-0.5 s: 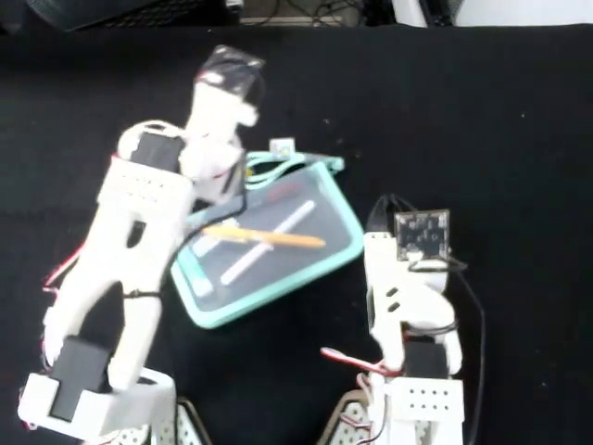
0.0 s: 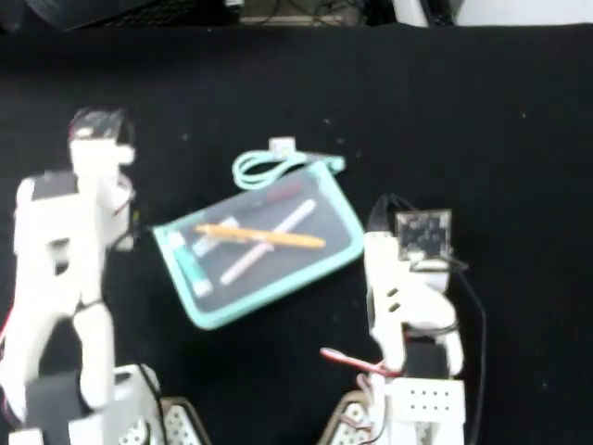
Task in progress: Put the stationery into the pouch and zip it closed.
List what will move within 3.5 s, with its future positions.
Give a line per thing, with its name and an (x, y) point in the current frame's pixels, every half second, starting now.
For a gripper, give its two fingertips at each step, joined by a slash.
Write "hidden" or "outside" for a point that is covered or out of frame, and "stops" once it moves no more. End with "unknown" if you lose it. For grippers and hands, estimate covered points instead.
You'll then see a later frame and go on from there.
left gripper: (127, 239)/(140, 236) (133, 260)/(146, 259) (139, 280)/(151, 281) (138, 294)/(150, 294) (142, 298)/(153, 296) stops
right gripper: (384, 196)/(392, 195) (374, 228)/(382, 226) (363, 261)/(371, 258) (358, 290)/(365, 287) stops

